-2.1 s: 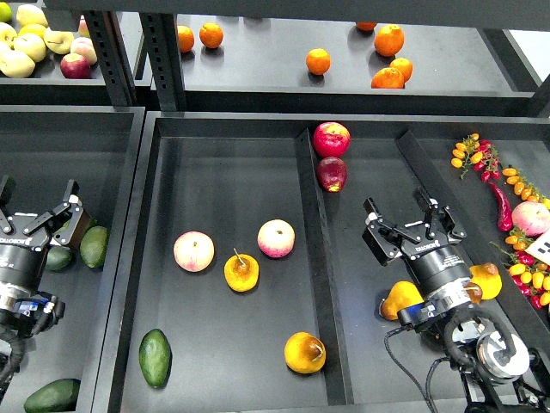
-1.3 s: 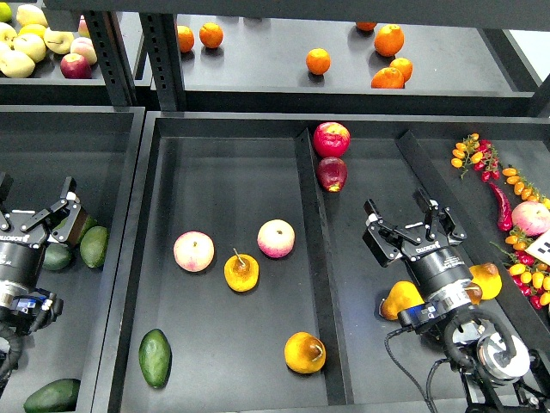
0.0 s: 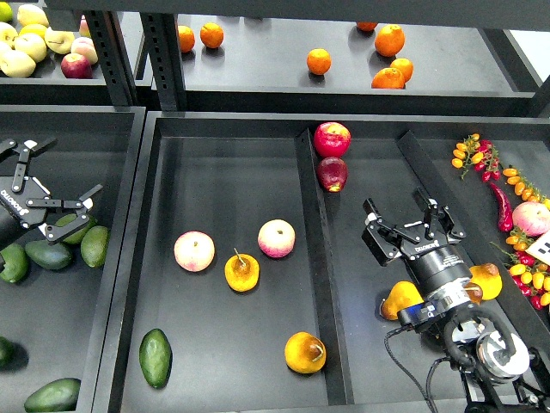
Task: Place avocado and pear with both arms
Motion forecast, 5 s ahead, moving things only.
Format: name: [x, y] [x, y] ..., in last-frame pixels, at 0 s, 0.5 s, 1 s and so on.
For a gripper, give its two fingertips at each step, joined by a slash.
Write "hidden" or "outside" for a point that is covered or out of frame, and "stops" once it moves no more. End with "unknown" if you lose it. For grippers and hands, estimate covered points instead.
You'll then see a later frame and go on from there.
robot's left gripper: [73, 144]/[110, 192] [124, 167]/[129, 223] [156, 234]/[130, 279] [170, 287]/[129, 318] [180, 318]/[134, 338] [187, 338]/[139, 351] [186, 337]/[138, 347] [173, 340]/[126, 349] [177, 347]/[132, 356] [176, 351]/[140, 358] [170, 354]/[137, 360]
robot's right gripper: [409, 200]/[365, 209] [410, 196]/[366, 205] [430, 194]/[388, 198] [430, 198]/[388, 200] [427, 194]/[385, 197] [426, 189]/[384, 193] [427, 187]/[385, 190] stops

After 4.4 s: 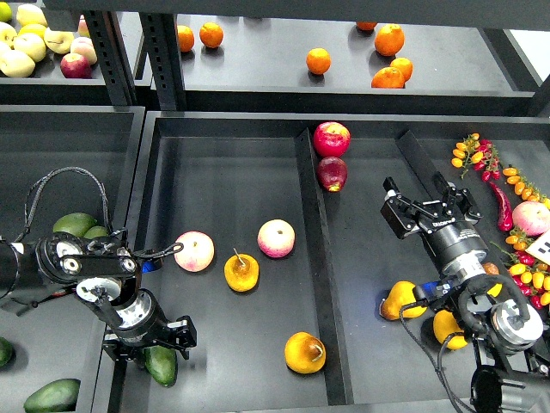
green avocado: [160, 361] [159, 363] [160, 362] [166, 358] [174, 325] [178, 278] [56, 269] [24, 276] [40, 291] [49, 295] [56, 305]
robot's left gripper: [177, 351]/[139, 358] [172, 353]/[137, 360] [167, 361]/[145, 366] [169, 359]/[159, 362] [185, 309]/[175, 313] [139, 247]/[129, 252] [33, 242]/[23, 248] [14, 286]/[3, 293] [44, 293]/[31, 302] [48, 289]/[27, 303] [53, 276]/[16, 299]
robot's right gripper: [428, 185]/[386, 188] [429, 184]/[386, 187] [429, 183]/[387, 187] [430, 184]/[387, 187] [428, 184]/[385, 188] [419, 176]/[376, 182] [415, 134]/[370, 142] [414, 126]/[369, 134] stops

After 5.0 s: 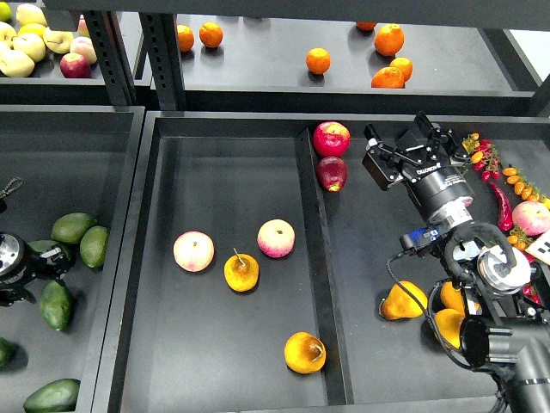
robot's left gripper: [53, 278]/[16, 301] [48, 197]/[18, 233] [37, 127]/[43, 176] [36, 136]/[67, 178] [62, 199]/[103, 222] [70, 227]/[115, 240] [68, 221]/[116, 234] [70, 234]/[118, 247] [75, 239]/[123, 251] stops
robot's right gripper: [412, 126]/[367, 135] [387, 150]/[343, 163] [360, 175]/[321, 203] [361, 203]/[330, 240] [344, 229]/[320, 272] [339, 258]/[334, 309] [338, 299]/[342, 350] [339, 307]/[344, 358] [329, 318]/[336, 369] [319, 317]/[325, 365] [320, 322]/[326, 367]

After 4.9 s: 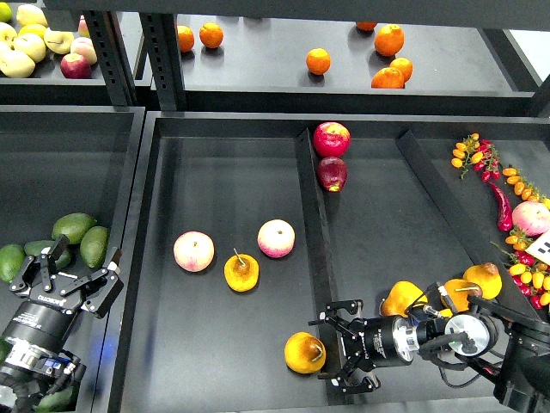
yellow pear: [305, 353] [305, 353] [305, 353] [303, 352] [299, 355] [289, 329] [333, 292] [366, 308] [384, 336] [385, 343] [386, 345]
robot's right gripper: [321, 321]/[327, 367] [316, 325]/[322, 366] [314, 329]/[319, 363] [314, 333]/[317, 356] [309, 344]/[310, 353] [299, 321]/[299, 329] [350, 277]/[350, 284] [386, 310]/[386, 318] [397, 328]/[397, 337] [398, 329]/[399, 347] [400, 330]/[401, 352]

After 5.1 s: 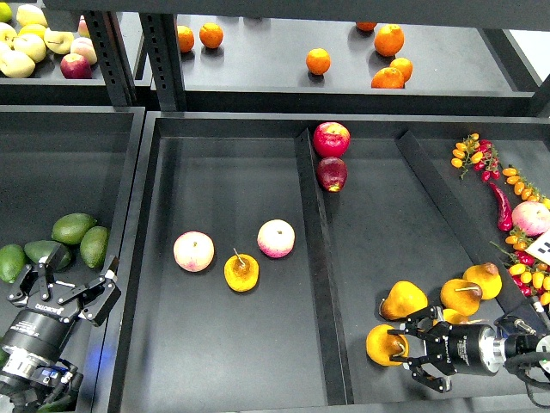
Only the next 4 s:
robot's left gripper: [73, 248]/[121, 260] [73, 247]/[120, 259] [66, 244]/[114, 256] [46, 215]/[97, 225] [54, 179]/[104, 190] [63, 203]/[111, 214] [57, 225]/[107, 237] [45, 201]/[99, 216] unknown
robot's right gripper: [400, 328]/[401, 353] [400, 320]/[401, 354] [388, 254]/[378, 295] [371, 160]/[336, 191] [390, 151]/[350, 171] [422, 212]/[379, 224] [401, 240]/[357, 251] [387, 207]/[345, 216] unknown

